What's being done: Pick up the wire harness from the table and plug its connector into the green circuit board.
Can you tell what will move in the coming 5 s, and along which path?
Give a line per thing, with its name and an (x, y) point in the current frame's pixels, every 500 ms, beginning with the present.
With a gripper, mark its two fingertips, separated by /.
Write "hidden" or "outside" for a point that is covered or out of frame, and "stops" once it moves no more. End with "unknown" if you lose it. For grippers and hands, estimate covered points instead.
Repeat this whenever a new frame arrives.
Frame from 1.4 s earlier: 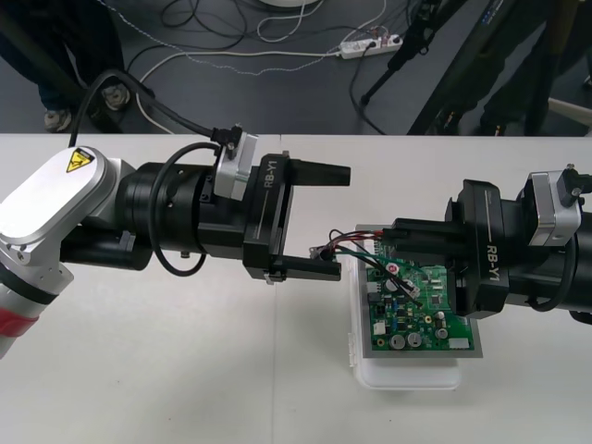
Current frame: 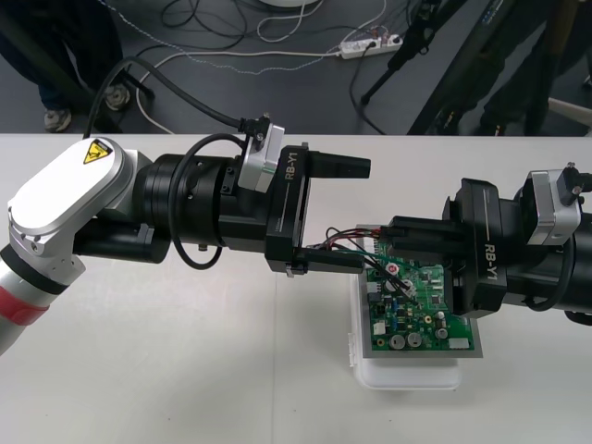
wire harness with black connector: (359, 253) (361, 255) (364, 256) (366, 257) (364, 254) (348, 250) (324, 248) (296, 244) (262, 253) (273, 269) (280, 290)
robot's left gripper: (357, 267)/(365, 183) (357, 267)/(365, 183) (366, 237)/(368, 219) (368, 233)/(368, 232) (370, 229)/(370, 228) (370, 229)/(370, 227) (342, 219)/(343, 218) (284, 219)/(284, 218) (249, 232)/(249, 231) (256, 252)/(256, 251) (268, 275)/(268, 274)
robot's right gripper: (388, 236)/(388, 227) (388, 236)/(388, 227) (388, 236)/(388, 226) (390, 233)/(390, 224) (390, 254)/(392, 205) (391, 276)/(393, 185) (391, 276)/(393, 184) (408, 304)/(399, 211) (468, 331)/(446, 247) (520, 312)/(501, 237) (528, 312)/(513, 245)

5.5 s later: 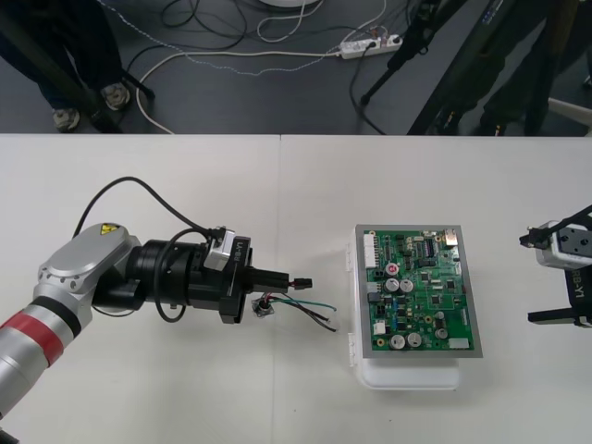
wire harness with black connector: (290, 302) (308, 302) (315, 300) (323, 300) (327, 302) (330, 303) (332, 302) stops
robot's left gripper: (283, 289)/(283, 288) (303, 294)/(303, 294) (312, 293)/(312, 293) (327, 296)/(327, 296) (330, 299)/(331, 298) (333, 303)/(333, 302) (335, 299)/(335, 299) stops
robot's right gripper: (528, 310)/(521, 244) (525, 320)/(521, 256) (518, 339)/(509, 276) (510, 327)/(500, 266) (507, 328)/(490, 267) (493, 325)/(478, 267) (490, 320)/(475, 261) (484, 320)/(469, 262) (477, 321)/(463, 263) stops

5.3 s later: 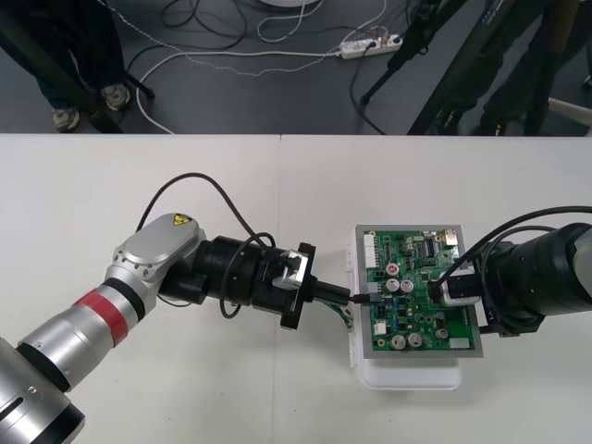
robot's left gripper: (342, 305)/(342, 304) (348, 303)/(348, 302) (348, 303)/(348, 302) (348, 308)/(350, 293) (341, 326)/(350, 264) (318, 314)/(326, 255) (271, 307)/(280, 250) (217, 327)/(229, 267) (171, 338)/(185, 272) (143, 330)/(164, 259) (128, 329)/(154, 252)
robot's right gripper: (477, 321)/(463, 263) (476, 322)/(463, 264) (477, 322)/(463, 264) (477, 322)/(463, 264) (478, 321)/(464, 263) (505, 313)/(495, 254) (536, 322)/(528, 259) (552, 321)/(538, 251) outside/(574, 231) outside outside

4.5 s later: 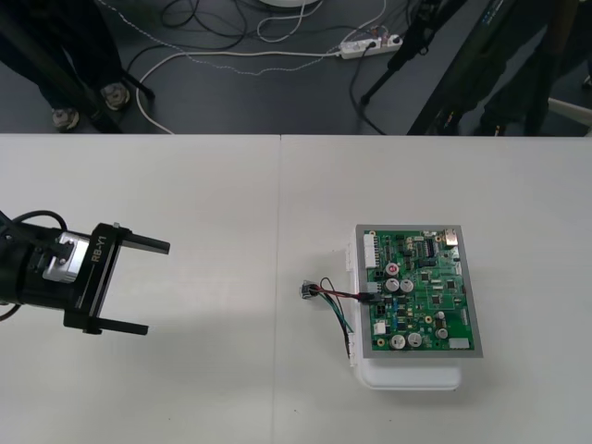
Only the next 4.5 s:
robot's left gripper: (143, 330)/(164, 259) (128, 329)/(154, 252) (119, 307)/(142, 230) (115, 295)/(136, 219) (106, 294)/(129, 217) stops

